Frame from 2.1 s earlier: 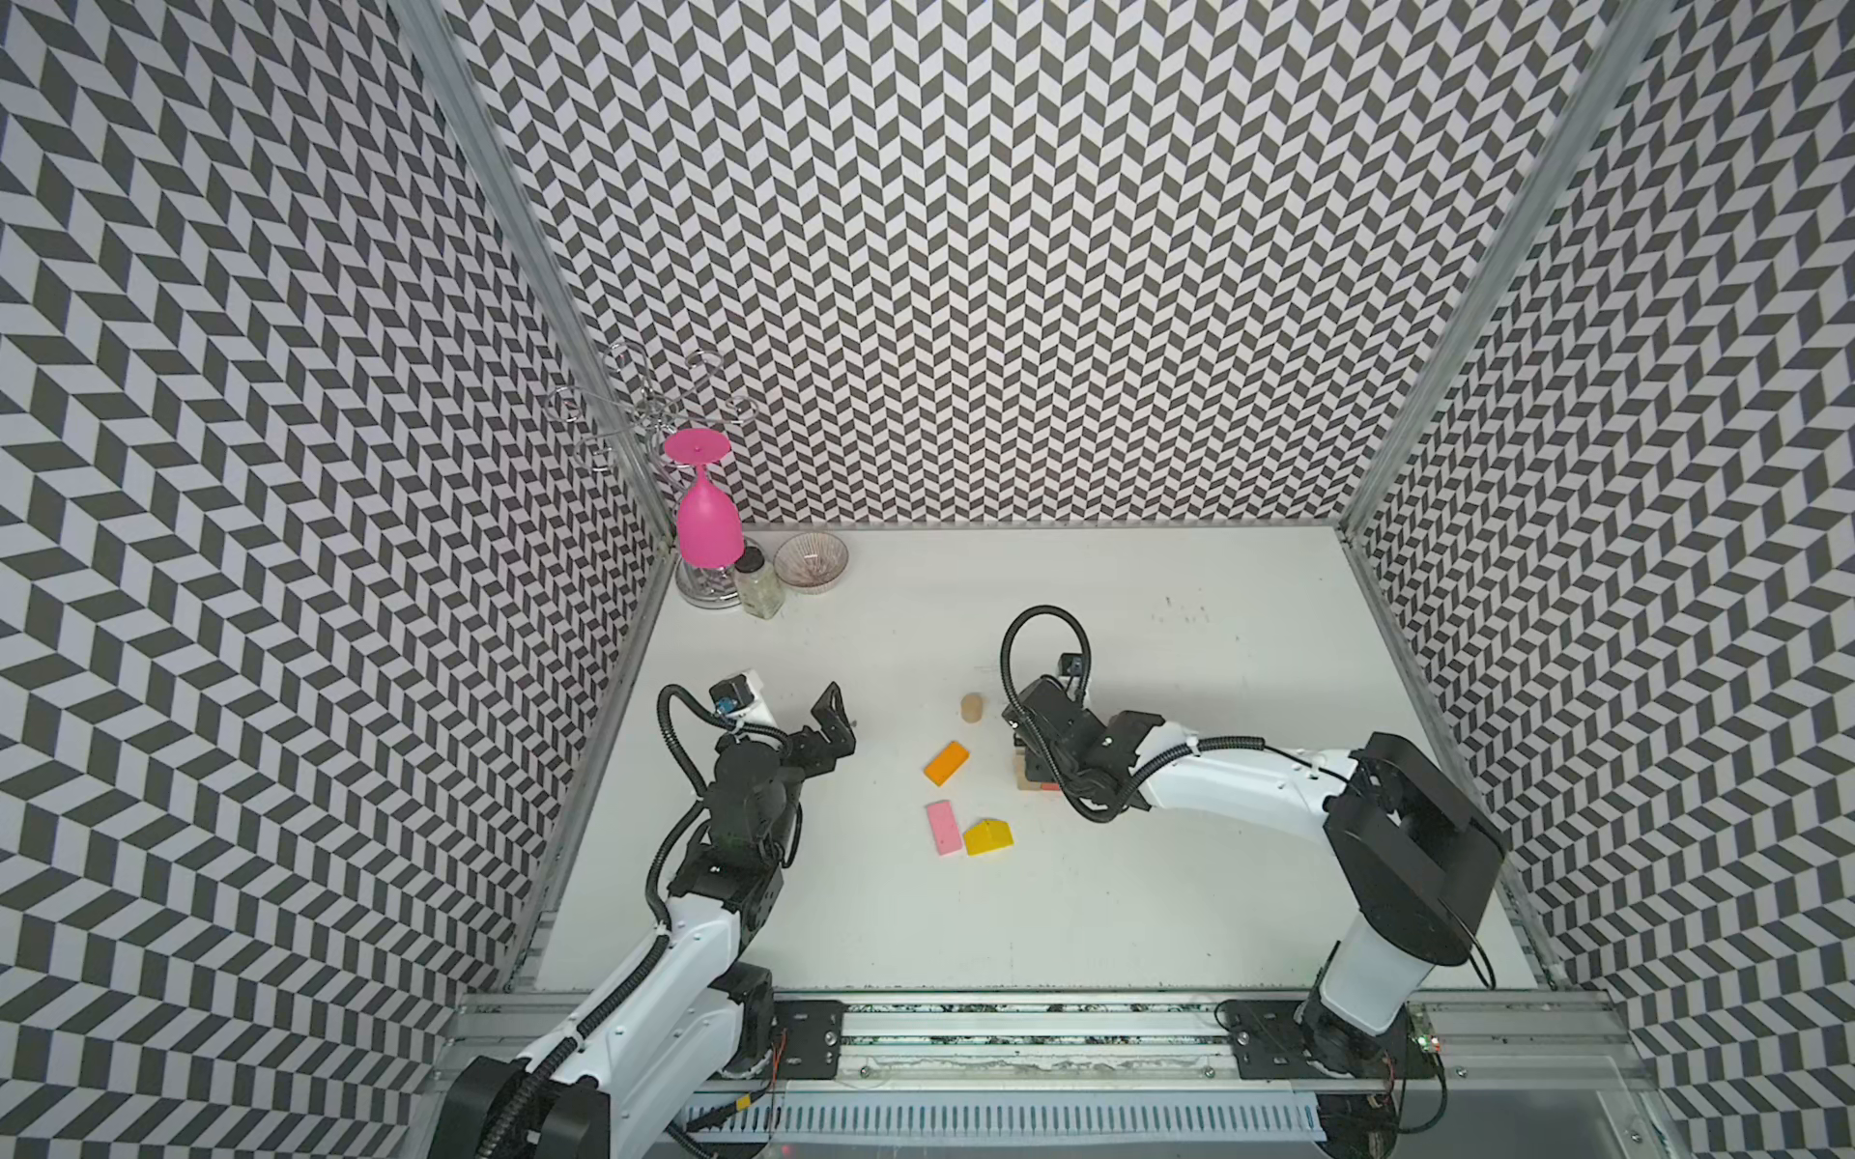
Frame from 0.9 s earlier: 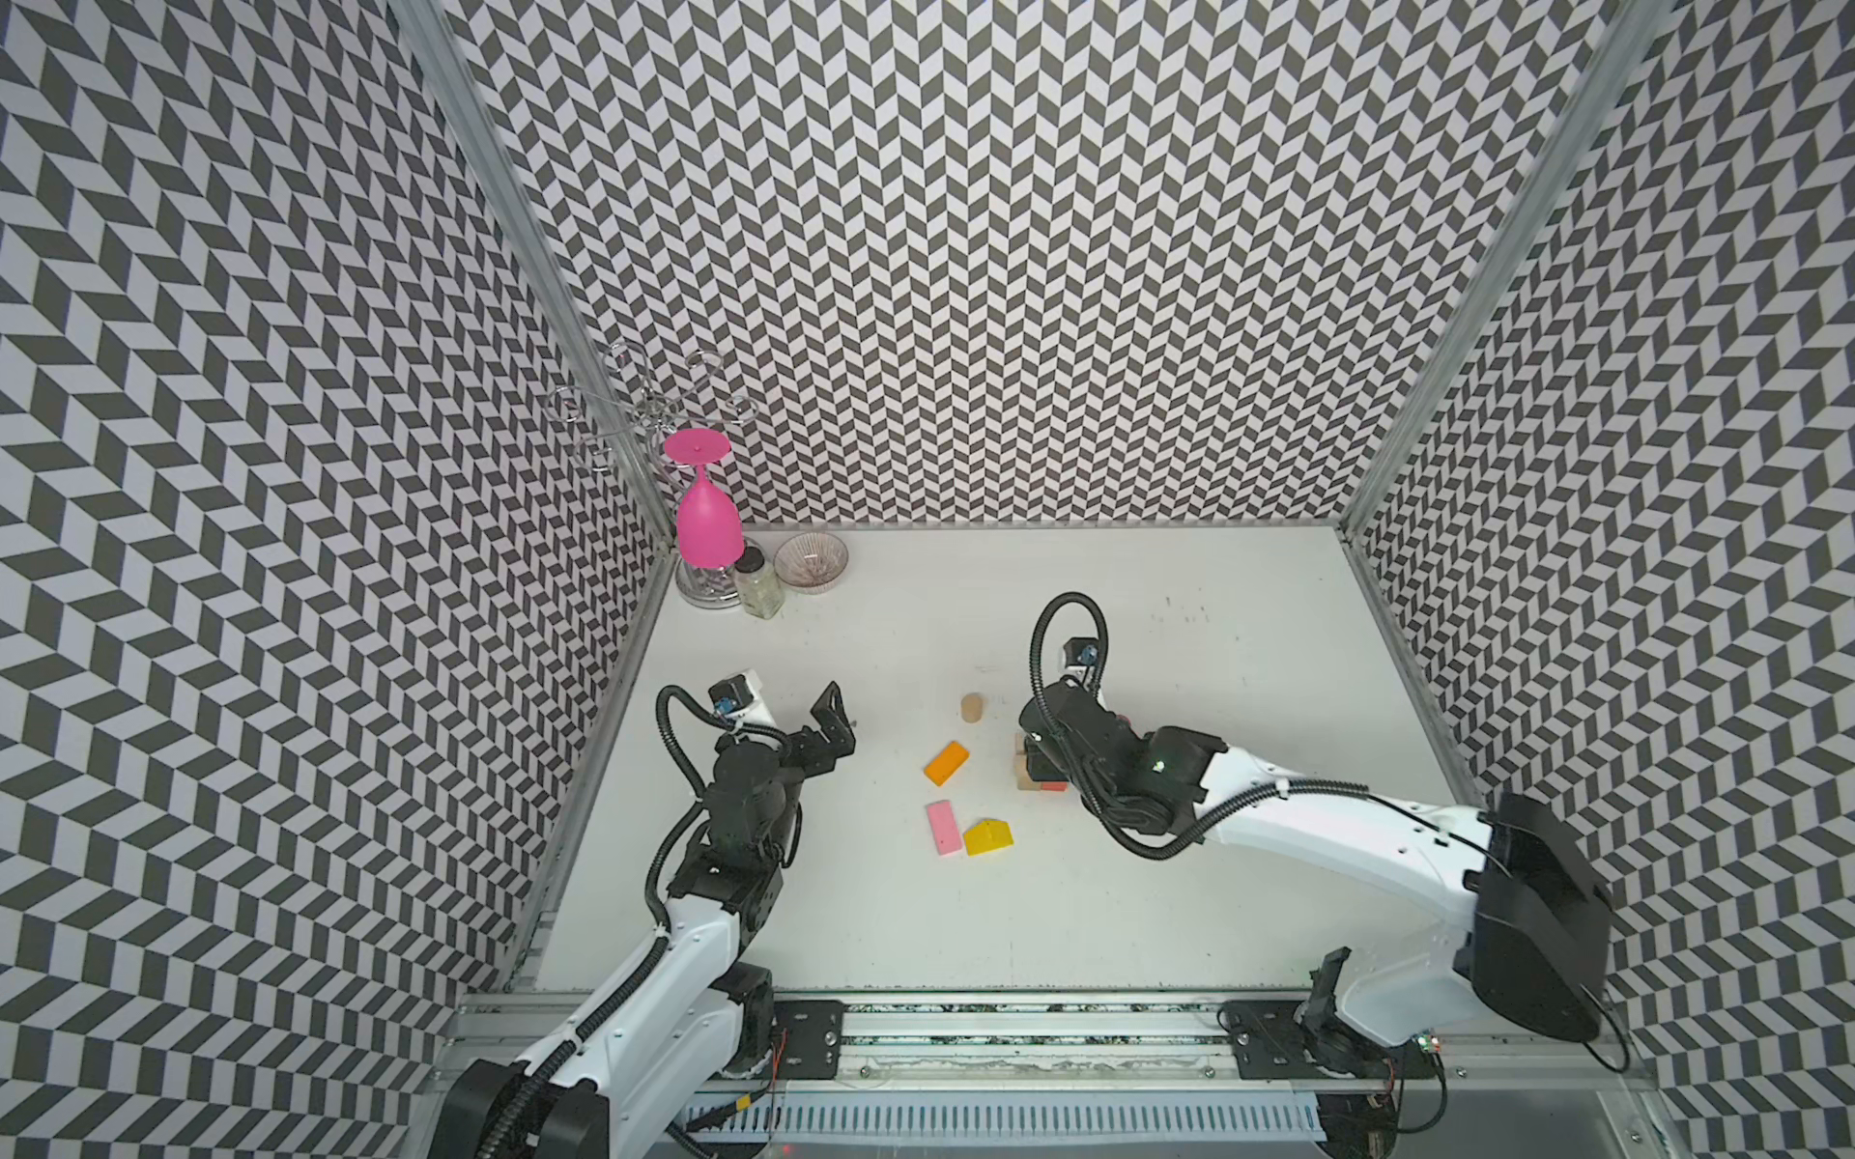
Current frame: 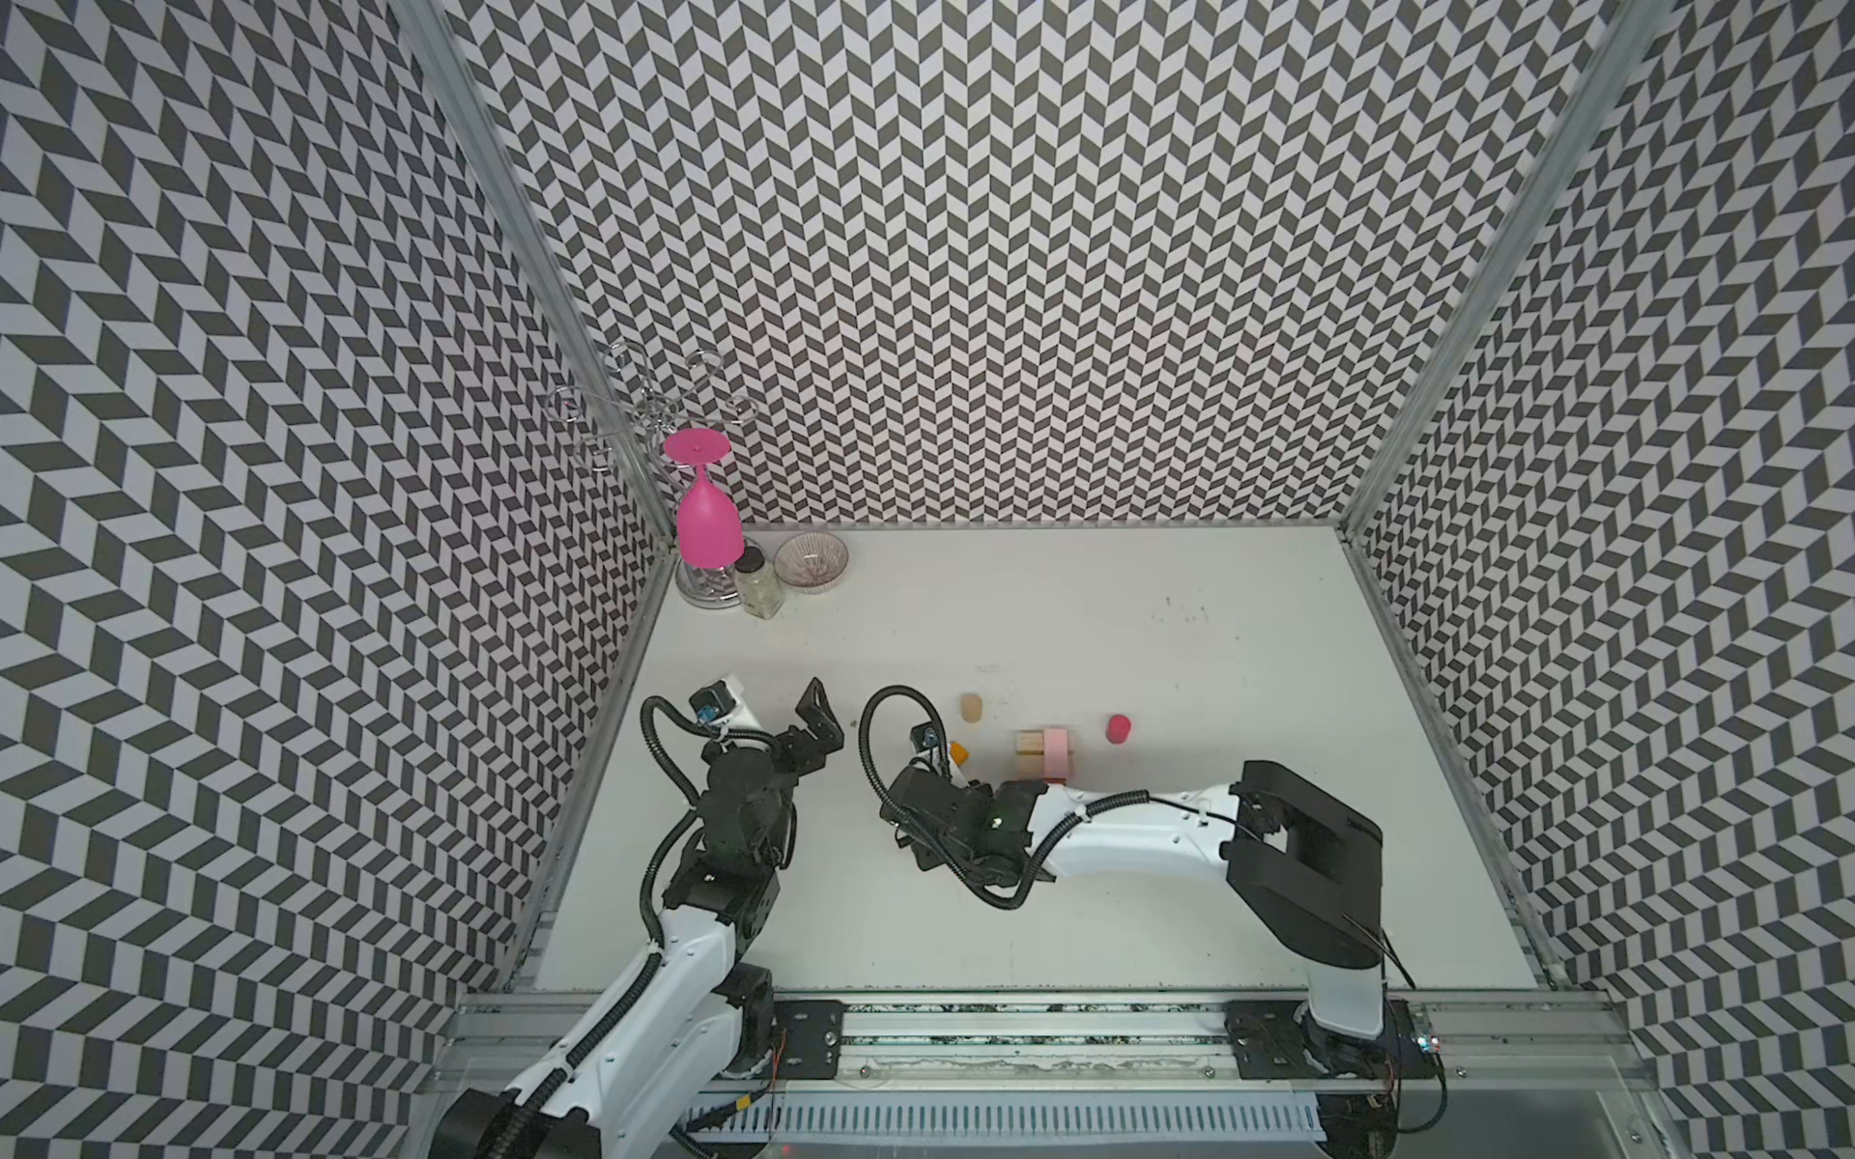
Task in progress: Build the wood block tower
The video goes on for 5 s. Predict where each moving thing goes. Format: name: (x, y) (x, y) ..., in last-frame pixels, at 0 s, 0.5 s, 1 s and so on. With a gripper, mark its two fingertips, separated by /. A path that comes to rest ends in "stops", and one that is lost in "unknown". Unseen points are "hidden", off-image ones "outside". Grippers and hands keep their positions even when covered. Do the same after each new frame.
right gripper: (904, 820)/(922, 863) (901, 823)/(925, 866) (909, 818)/(932, 859) (945, 757)/(963, 795) (963, 743)/(980, 781) (974, 744)/(991, 783) (983, 745)/(1000, 785) (985, 745)/(1000, 785) (991, 739)/(1006, 779) (991, 739)/(1006, 779) (1003, 720)/(1015, 767)

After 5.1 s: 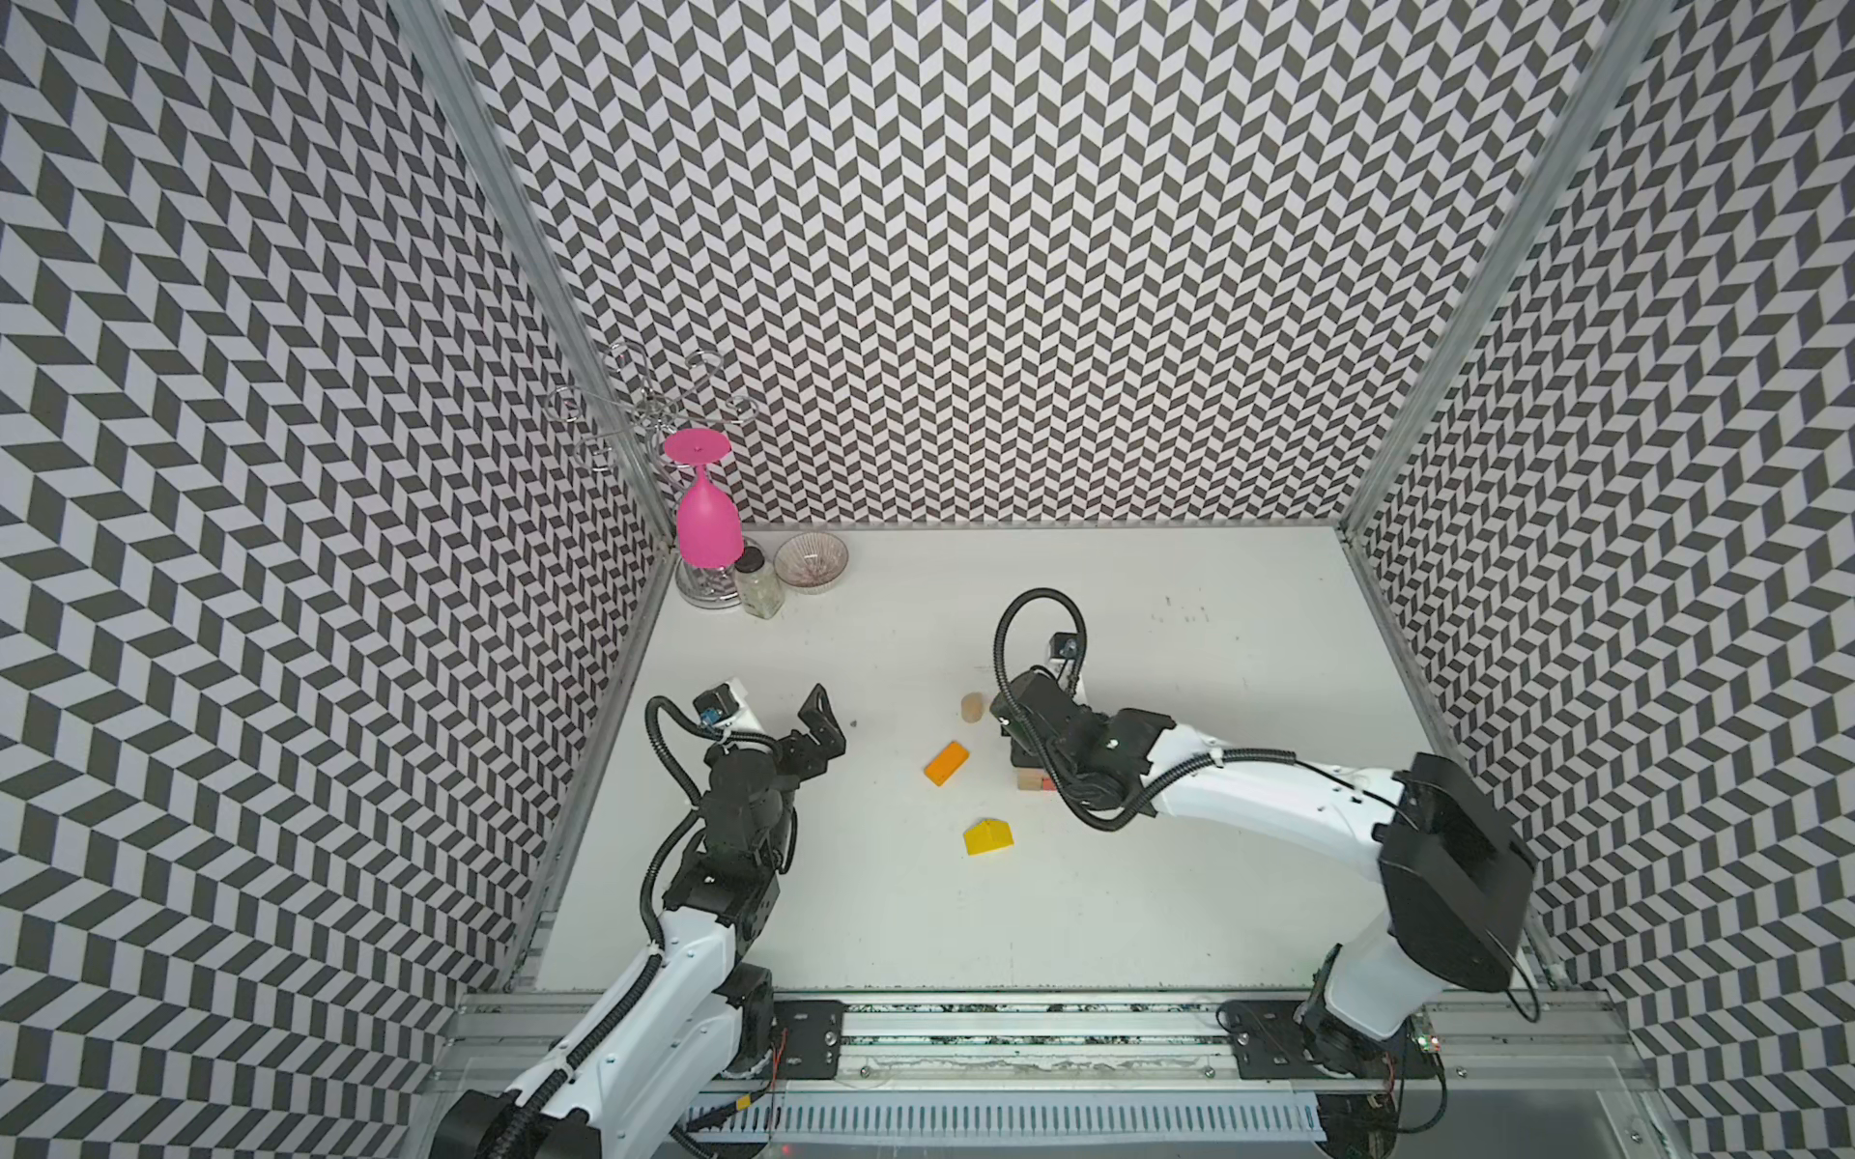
left gripper: (820, 684)/(841, 727) (880, 706)/(892, 752) (940, 727)/(944, 777) (991, 745)/(987, 797) (1003, 748)/(997, 800) (1009, 748)/(1003, 800) (1020, 748)/(1014, 803) (1023, 724)/(1019, 777) (1026, 700)/(1023, 751) stops
right gripper: (1006, 716)/(1017, 765) (1037, 722)/(1042, 772) (1068, 728)/(1067, 779) (1091, 733)/(1085, 785) (1081, 730)/(1075, 782) (1070, 730)/(1067, 782) (1070, 730)/(1067, 782) (1074, 727)/(1070, 779) (1078, 724)/(1073, 776) (1084, 721)/(1078, 774) (1093, 721)/(1084, 774)

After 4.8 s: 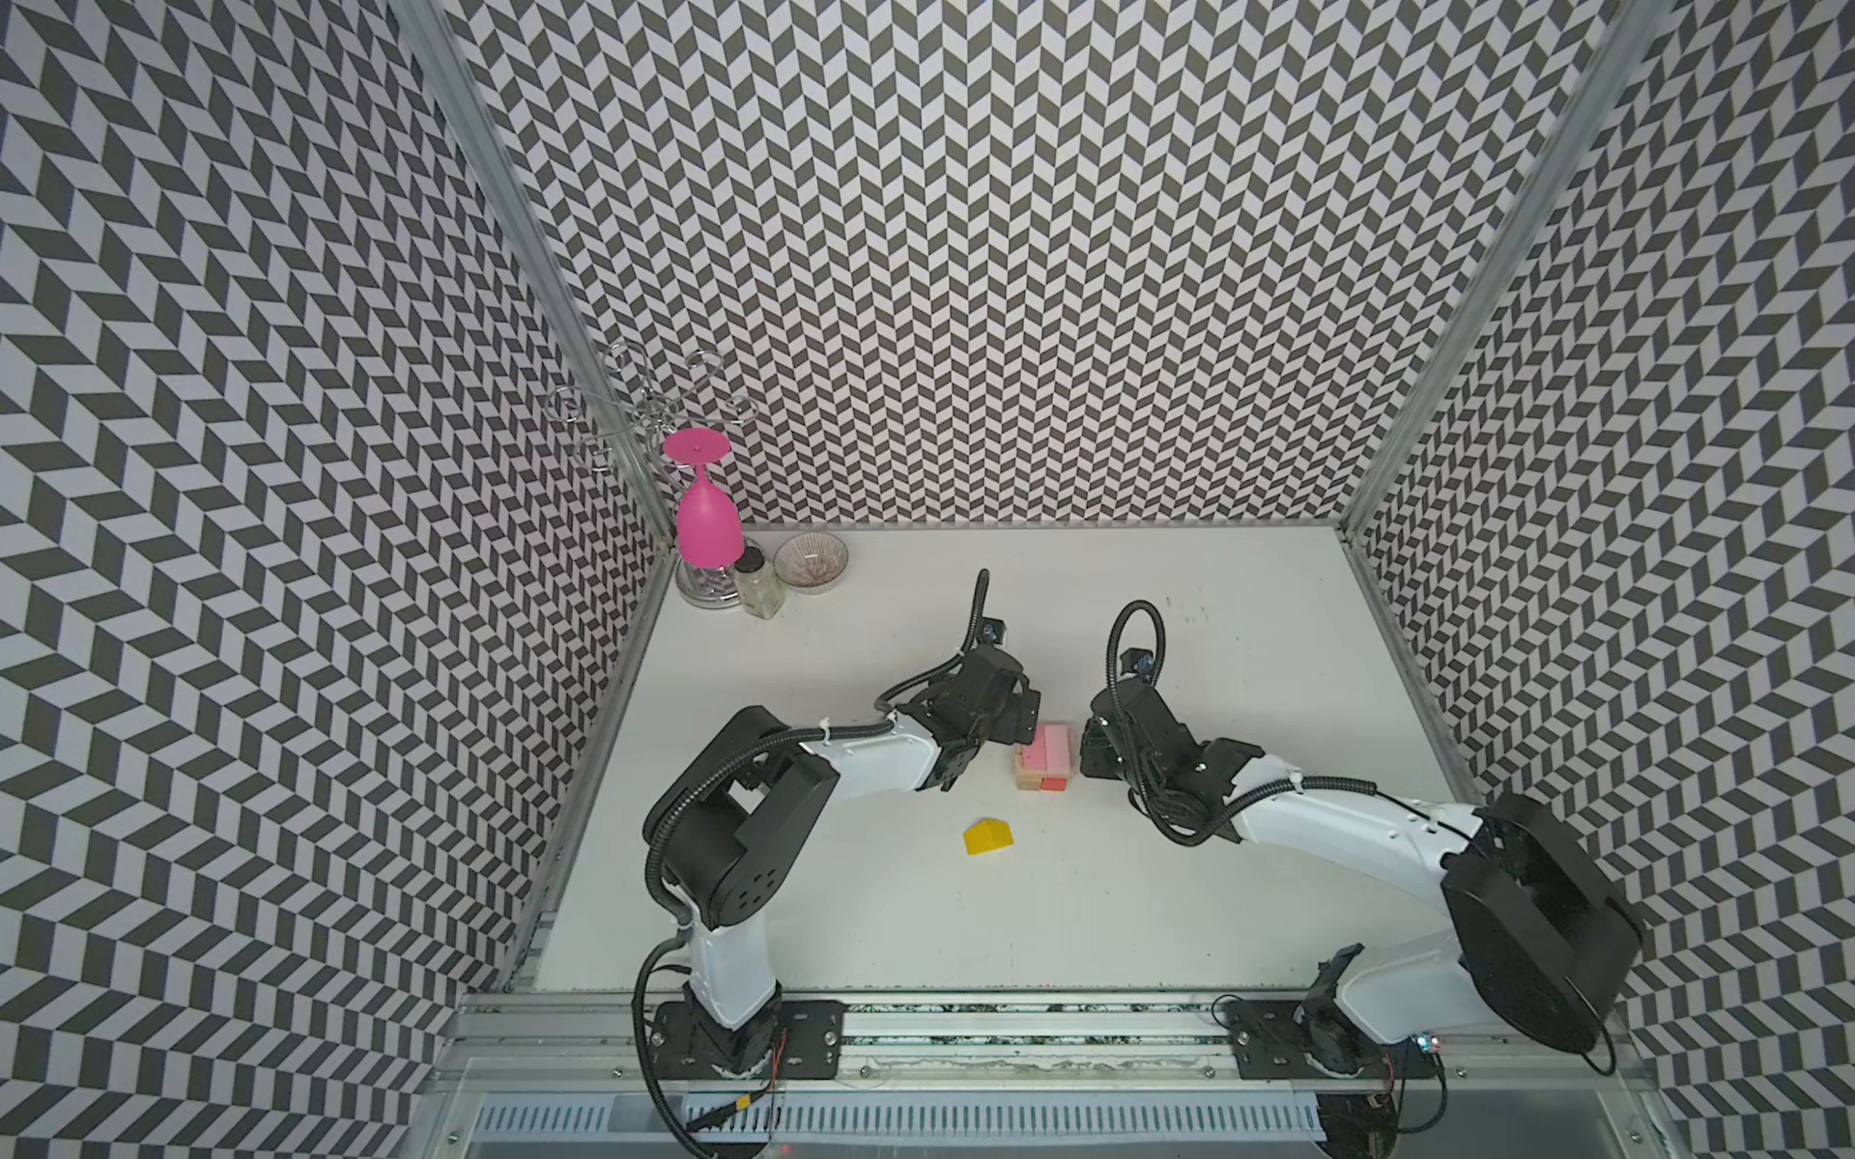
left gripper: (1038, 693)/(1032, 742) (1038, 693)/(1032, 742) (1043, 698)/(1038, 748) (1043, 704)/(1038, 753) (1043, 710)/(1038, 759) (1041, 691)/(1035, 743) (905, 683)/(920, 731) (824, 675)/(853, 724) stops
right gripper: (1093, 721)/(1084, 774) (1093, 721)/(1084, 774) (1093, 724)/(1084, 777) (1093, 724)/(1084, 777) (1093, 724)/(1084, 777) (1112, 708)/(1103, 755) (1106, 703)/(1101, 750) (1106, 705)/(1101, 751) (1119, 714)/(1112, 759) (1107, 690)/(1104, 730) (1101, 693)/(1101, 736)

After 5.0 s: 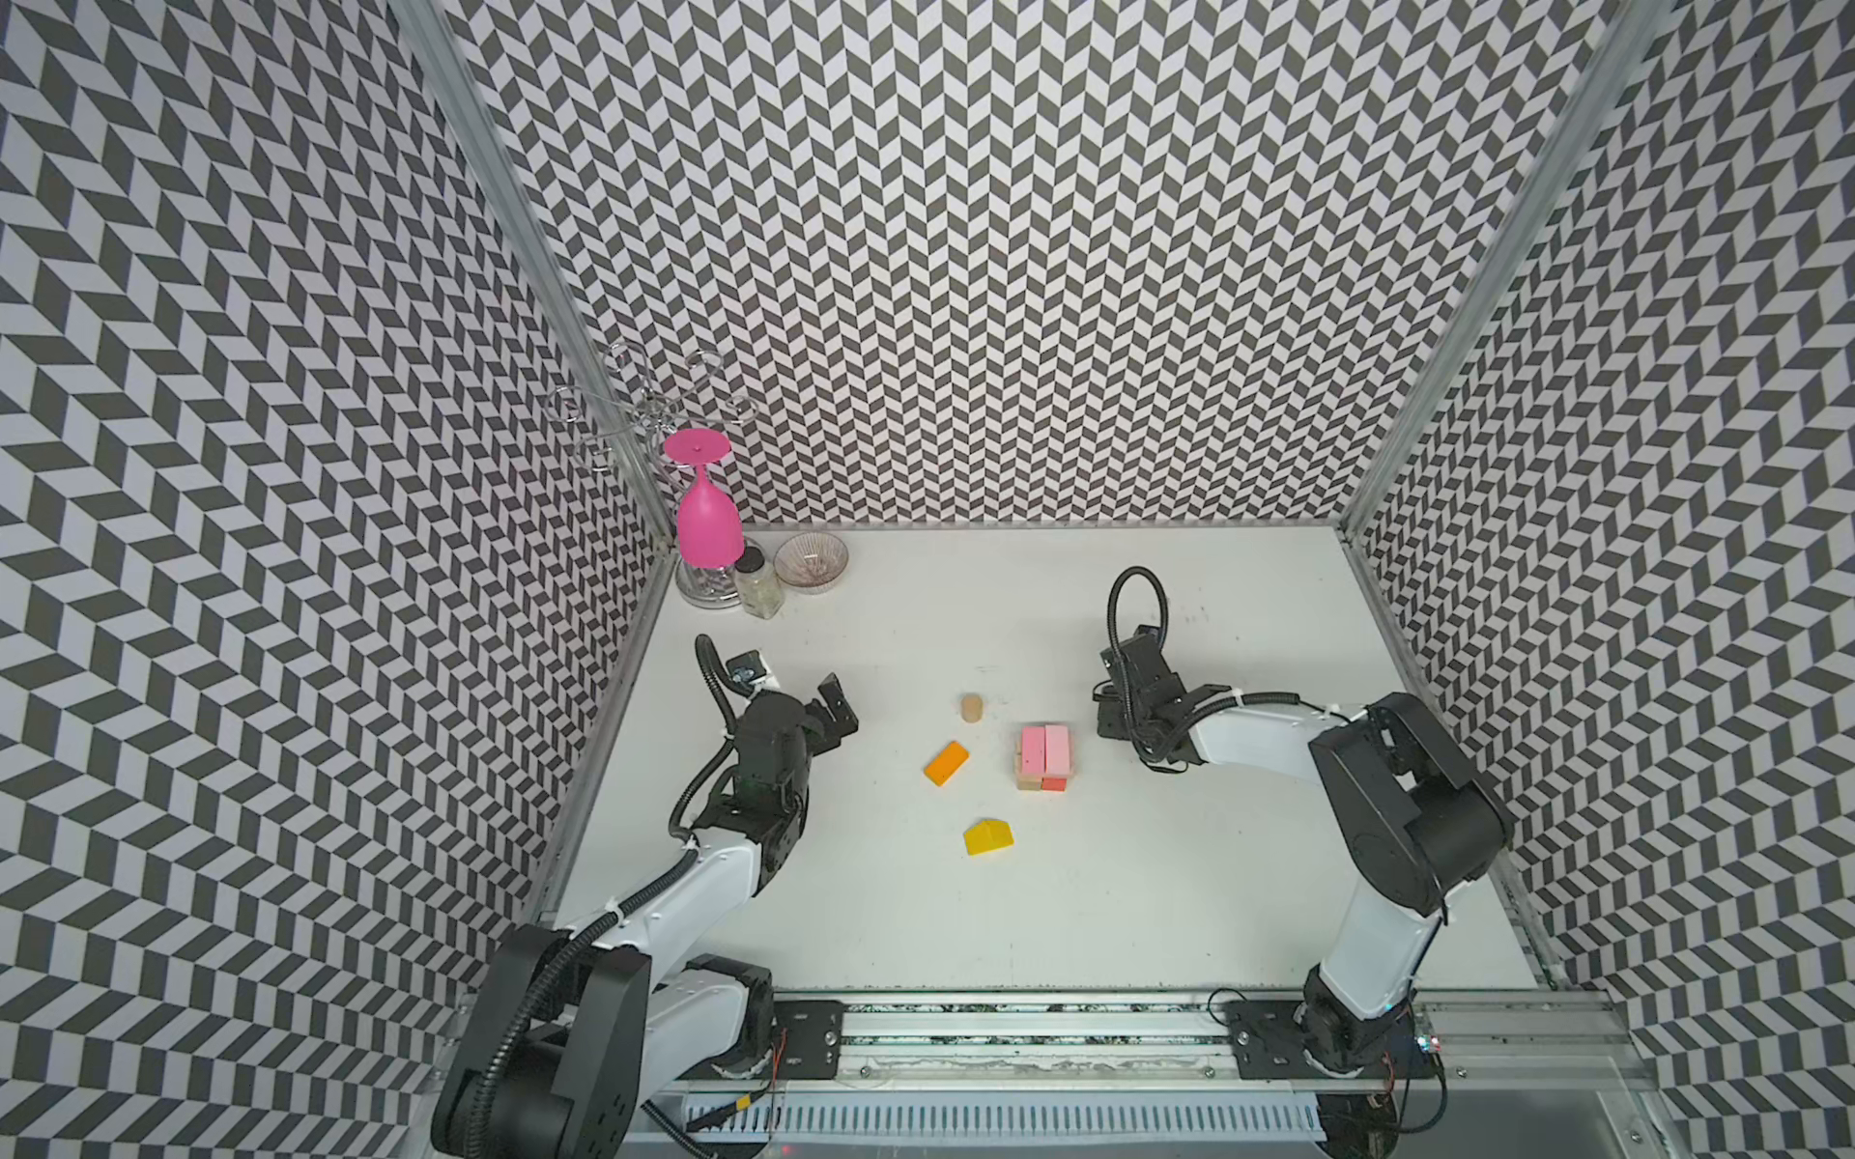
magenta cylinder block: hidden hidden hidden hidden hidden (1133, 750) (1136, 755) (1143, 772) (1153, 784) stops
right gripper: (1101, 693)/(1101, 736) (1096, 693)/(1099, 736) (1096, 693)/(1099, 736) (1097, 687)/(1095, 734) (1099, 687)/(1093, 742) (1142, 736)/(1113, 748) (1142, 741)/(1111, 752) (1148, 759)/(1112, 772) (1145, 749)/(1113, 773) (1123, 688)/(1113, 736) (1138, 722)/(1132, 771)

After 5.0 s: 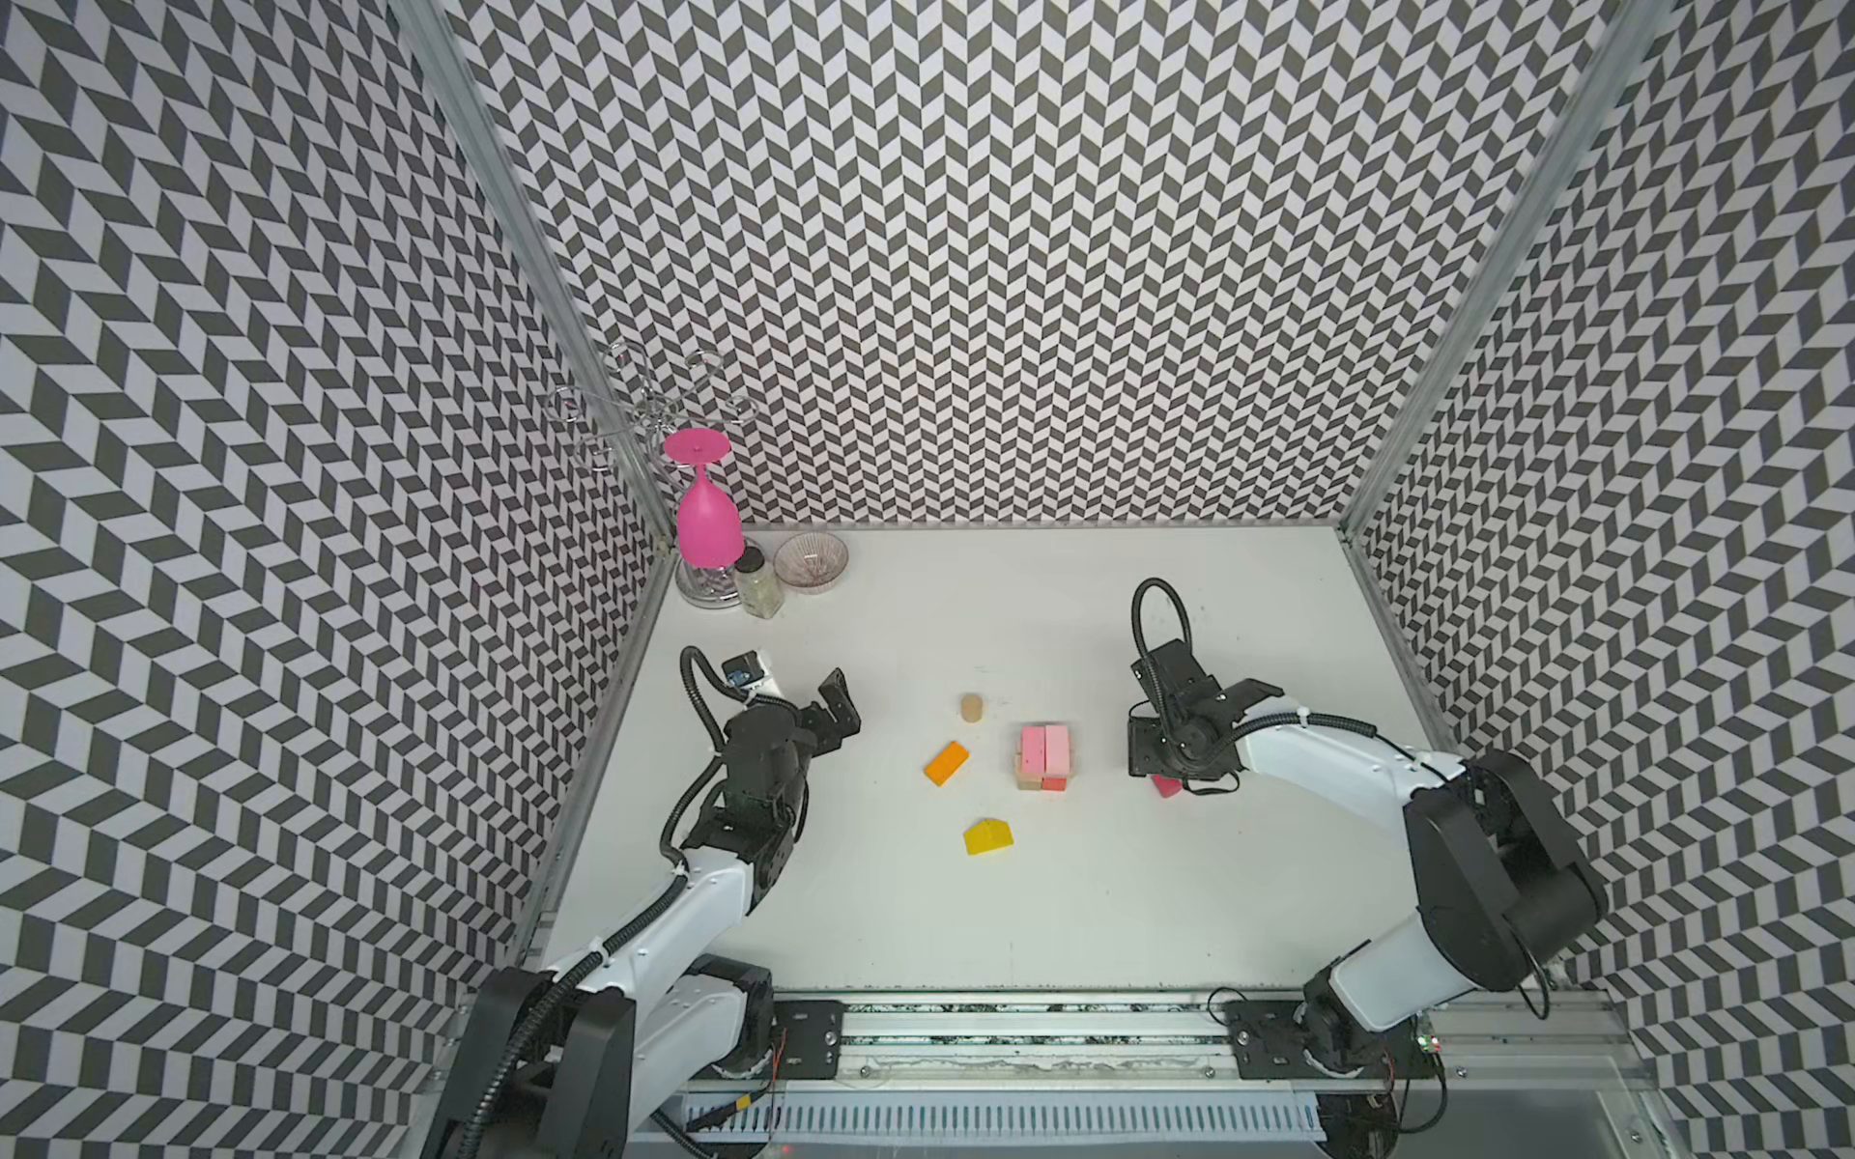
magenta cylinder block: (1165, 782) (1168, 785) (1164, 787) (1162, 788) (1151, 788) (1148, 785) (1106, 746) (1078, 726) (1067, 728) stops
right gripper: (1139, 724)/(1133, 774) (1142, 733)/(1139, 782) (1142, 737)/(1143, 784) (1141, 740)/(1145, 786) (1130, 750)/(1139, 796) (1126, 743)/(1133, 786) (1110, 725)/(1088, 748) (1095, 716)/(1058, 729) (1082, 718)/(1046, 731) stops

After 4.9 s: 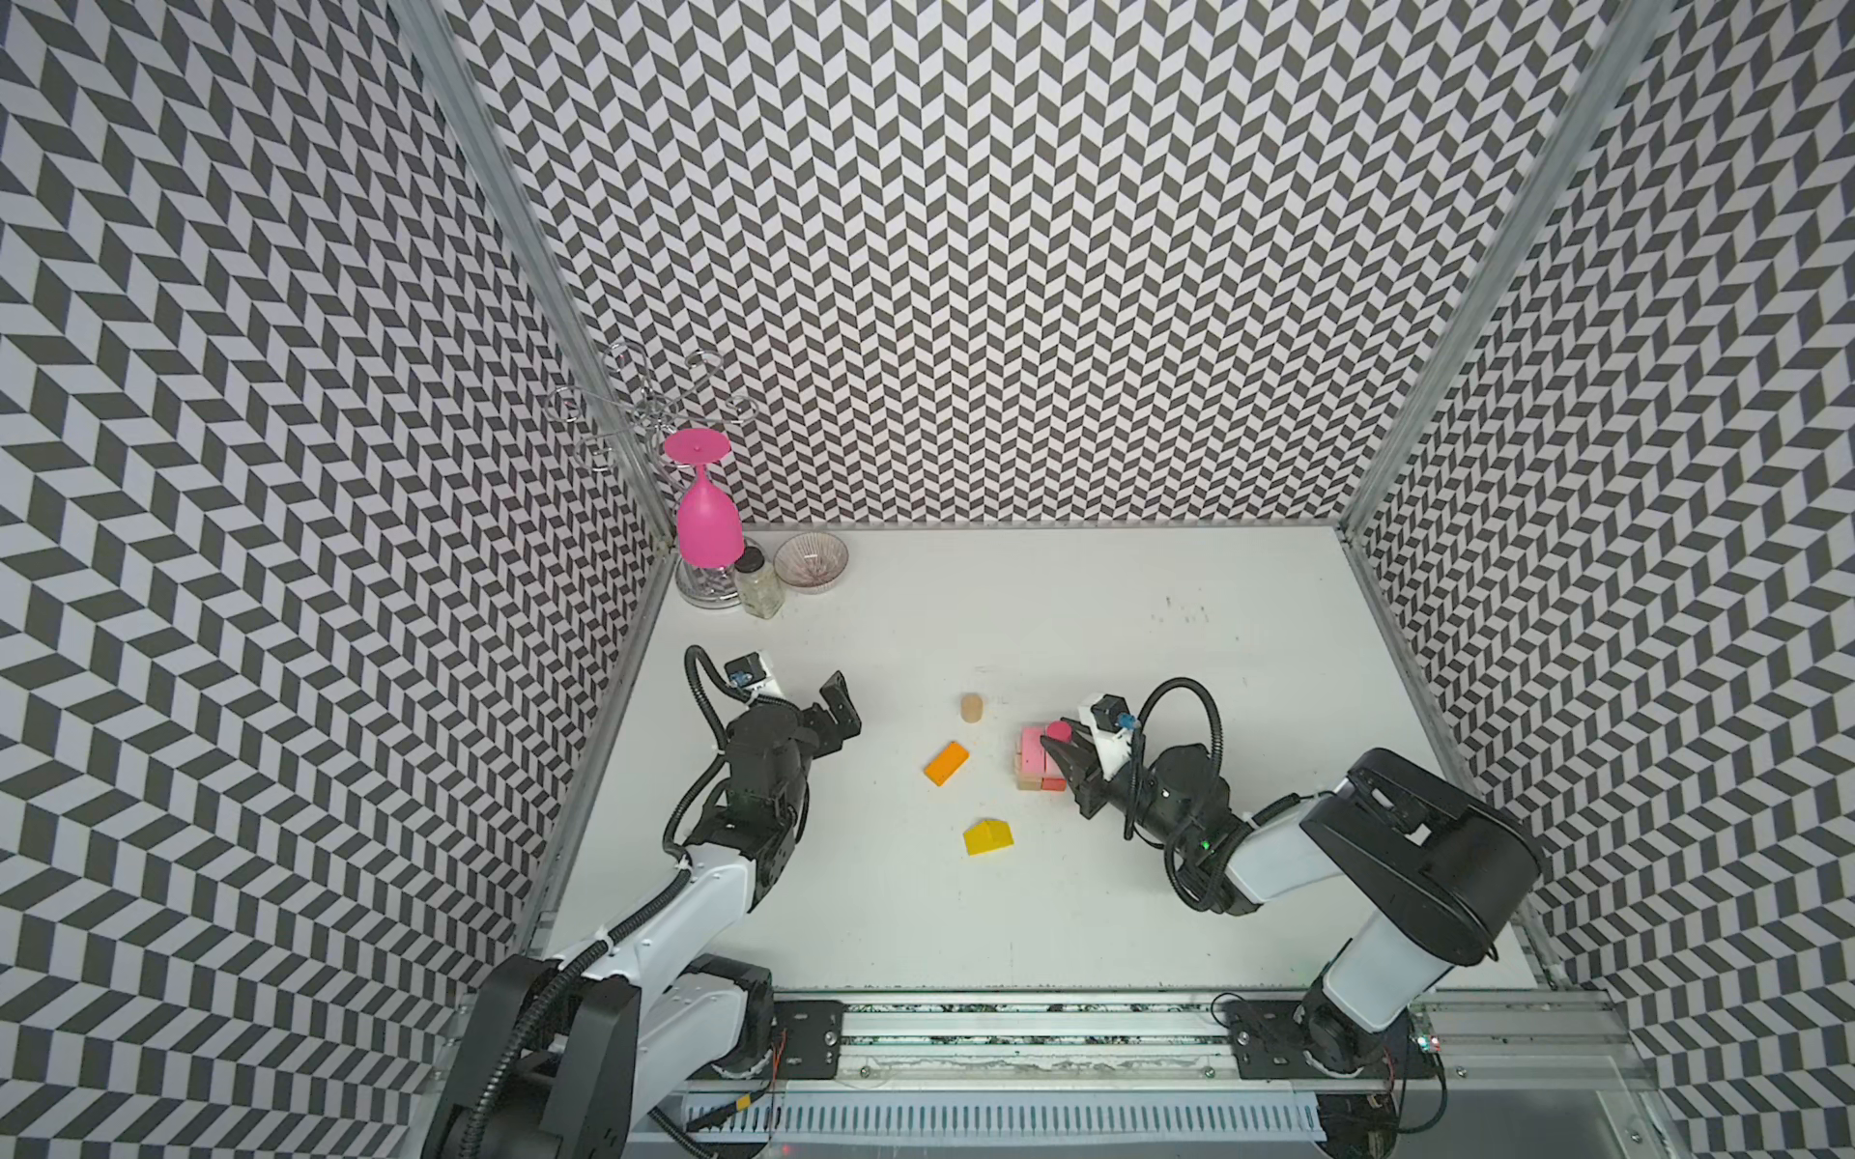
left gripper: (838, 672)/(861, 724) (838, 672)/(861, 724) (838, 672)/(861, 724) (838, 672)/(861, 724) (838, 672)/(861, 724) (838, 672)/(861, 724) (838, 672)/(861, 724) (839, 672)/(863, 724) (846, 669)/(867, 727) (893, 672)/(907, 730) (997, 681)/(994, 733)
right gripper: (1072, 721)/(1040, 739) (1070, 719)/(1040, 736) (1070, 719)/(1040, 736) (1068, 719)/(1039, 736) (1068, 716)/(1036, 737) (1070, 713)/(1036, 737) (1070, 713)/(1039, 736) (1085, 685)/(1035, 719) (1148, 652)/(1078, 681) (1180, 620)/(1165, 678) (1209, 626)/(1186, 678)

